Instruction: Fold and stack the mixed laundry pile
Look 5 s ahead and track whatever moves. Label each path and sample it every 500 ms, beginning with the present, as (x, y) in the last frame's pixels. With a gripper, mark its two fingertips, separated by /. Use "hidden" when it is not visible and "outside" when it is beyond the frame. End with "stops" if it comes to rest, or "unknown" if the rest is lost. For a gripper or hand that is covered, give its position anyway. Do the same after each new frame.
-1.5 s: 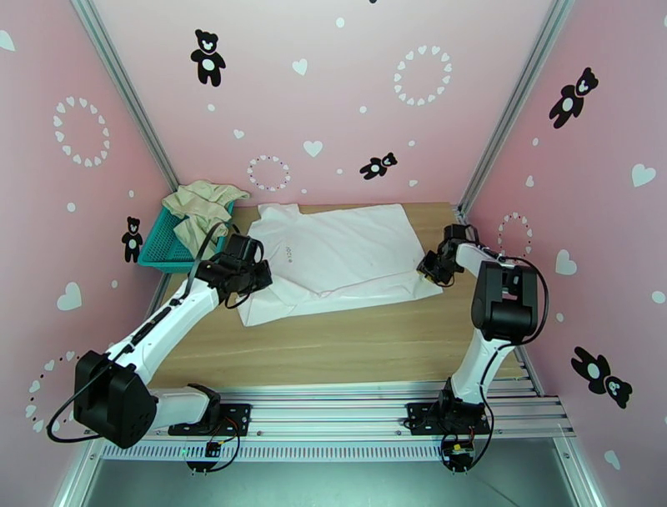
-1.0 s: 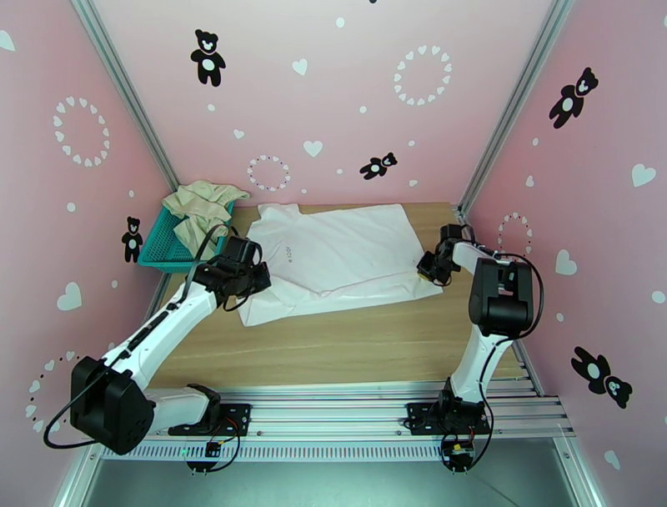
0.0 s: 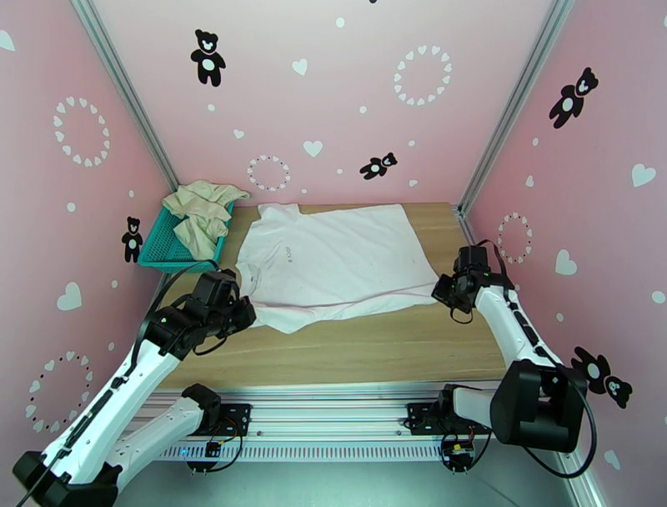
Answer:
left gripper: (251, 309)/(251, 309) (255, 295)/(255, 295) (259, 280)/(259, 280) (263, 266)/(263, 266) (278, 277)/(281, 274) (293, 289)/(300, 282) (295, 294)/(303, 287) (297, 291)/(297, 291) (303, 269)/(303, 269) (296, 268)/(304, 262) (288, 284)/(299, 277)
right gripper: (435, 294)/(435, 294) (429, 284)/(429, 284) (423, 273)/(423, 273) (417, 263)/(417, 263) (417, 268)/(415, 265) (418, 273)/(413, 268) (418, 274)/(413, 268) (418, 274)/(413, 268) (418, 274)/(413, 268) (415, 274)/(410, 267) (406, 275)/(400, 269)

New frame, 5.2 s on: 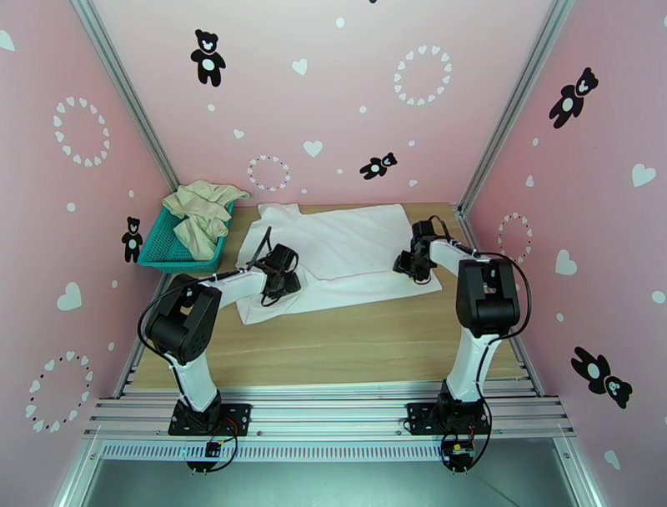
white T-shirt: (331, 261) (332, 278) (335, 290) (340, 296) (346, 301) stops
left gripper: (286, 296)/(297, 289) (278, 318)/(287, 311) (280, 327)/(288, 320) (297, 316)/(304, 307) (315, 304)/(320, 295) (301, 252)/(305, 244) (289, 233)/(293, 224) (286, 229)/(288, 223) (285, 225)/(286, 223) (287, 219)/(288, 218) (289, 212)/(289, 212)
right gripper: (402, 275)/(395, 270) (415, 304)/(408, 298) (424, 318)/(417, 311) (426, 311)/(419, 305) (428, 304)/(421, 298) (432, 267)/(425, 261) (430, 251)/(422, 246) (430, 247)/(422, 243) stops

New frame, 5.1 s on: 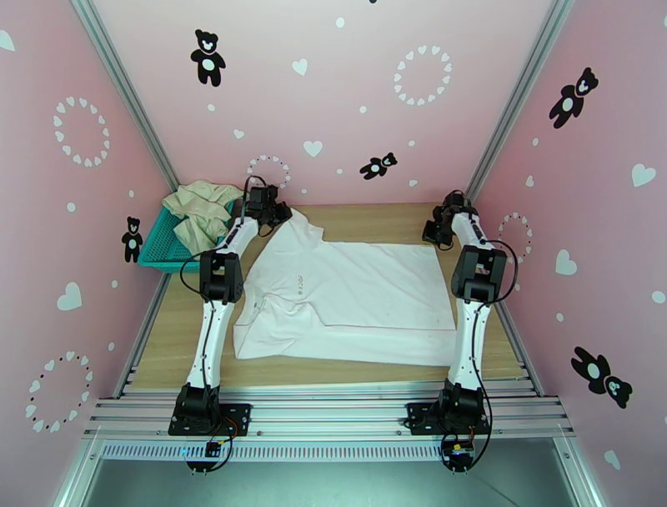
left gripper: (290, 211)/(290, 211) (289, 210)/(289, 210) (289, 210)/(289, 210) (289, 210)/(289, 210) (285, 213)/(285, 213) (282, 216)/(282, 216) (278, 228)/(278, 228) (274, 241)/(274, 241) (271, 262)/(271, 258) (291, 267)/(292, 256) (312, 268)/(315, 258)
right gripper: (431, 244)/(423, 240) (436, 236)/(428, 232) (435, 246)/(426, 242) (429, 244)/(427, 243) (432, 242)/(431, 242) (434, 240)/(434, 240) (438, 249)/(438, 249) (443, 261)/(443, 261) (444, 273)/(444, 273) (440, 280)/(437, 275) (440, 281)/(436, 275)

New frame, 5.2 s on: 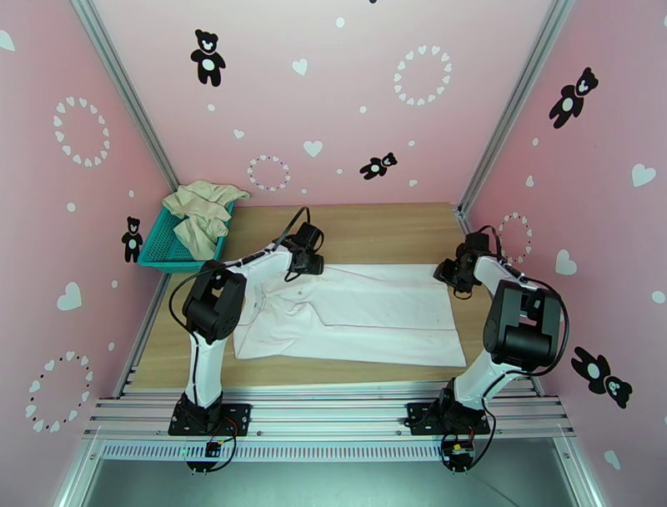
white T-shirt: (348, 313) (348, 313) (349, 313) (352, 310) (355, 308) (358, 297) (361, 289) (360, 289) (356, 291) (353, 297) (353, 297)
left gripper: (317, 274)/(320, 265) (310, 284)/(314, 275) (302, 293)/(307, 285) (290, 298)/(297, 291) (279, 303)/(287, 296) (285, 266)/(293, 259) (293, 239)/(301, 232) (289, 260)/(298, 253) (296, 233)/(304, 226) (304, 224)/(311, 216) (303, 224)/(310, 216)
right gripper: (440, 282)/(436, 275) (442, 283)/(437, 277) (441, 284)/(436, 278) (434, 286)/(428, 280) (427, 288)/(420, 281) (426, 300)/(418, 294) (419, 298)/(412, 292) (417, 304)/(410, 298) (402, 319)/(395, 313) (385, 333)/(379, 325) (401, 323)/(395, 314)

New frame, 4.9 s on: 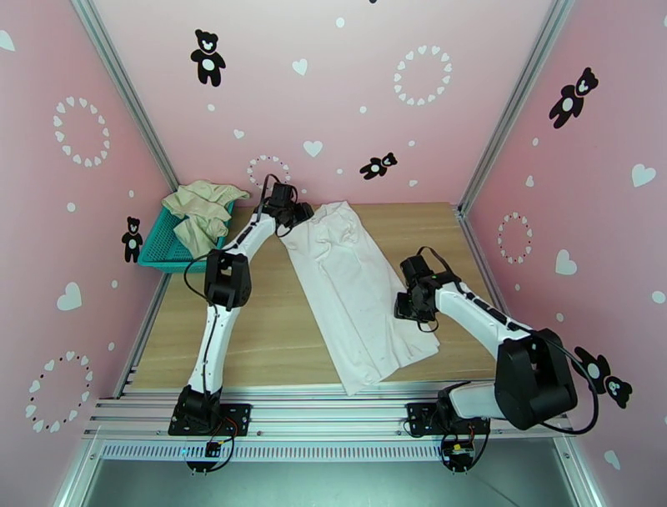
left gripper: (303, 222)/(311, 214) (300, 233)/(308, 226) (306, 234)/(314, 227) (320, 230)/(327, 222) (321, 230)/(328, 222) (313, 244)/(318, 235) (304, 257)/(309, 248) (298, 267)/(302, 257) (296, 271)/(300, 260) (297, 287)/(300, 275) (300, 327)/(303, 315)
right gripper: (401, 320)/(396, 312) (398, 332)/(393, 325) (384, 344)/(378, 336) (370, 350)/(365, 340) (376, 313)/(372, 304) (372, 285)/(367, 278) (367, 258)/(362, 251) (359, 240)/(353, 234) (343, 242)/(338, 236) (348, 259)/(344, 250) (378, 298)/(373, 289)

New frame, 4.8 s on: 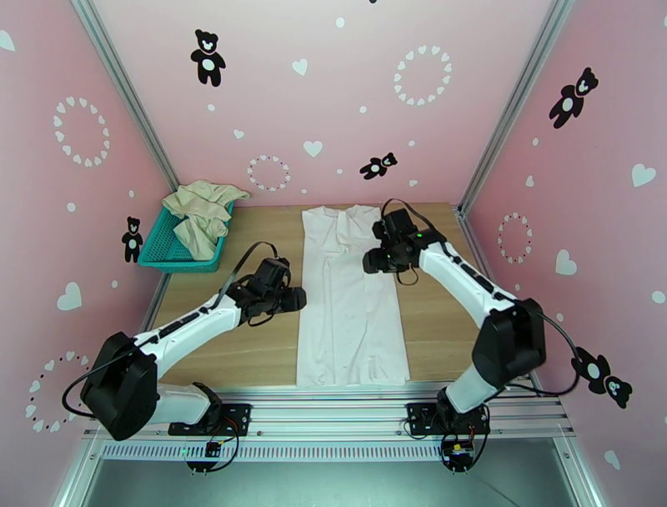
white T-shirt: (349, 300) (349, 300) (349, 300) (349, 300) (349, 281) (348, 270) (347, 260) stops
left gripper: (299, 310)/(302, 297) (302, 354)/(304, 340) (304, 381)/(305, 369) (302, 378)/(302, 378) (315, 327)/(315, 327) (312, 291)/(312, 291) (310, 255)/(310, 255) (306, 244)/(307, 241) (301, 240)/(304, 233) (301, 242)/(306, 233) (309, 254)/(314, 246)
right gripper: (370, 272)/(366, 263) (390, 337)/(385, 329) (398, 378)/(391, 370) (397, 376)/(397, 376) (395, 325)/(395, 325) (389, 289)/(389, 289) (383, 253)/(383, 253) (383, 243)/(381, 240) (385, 238)/(380, 233) (383, 238)/(376, 231) (375, 242)/(369, 237)

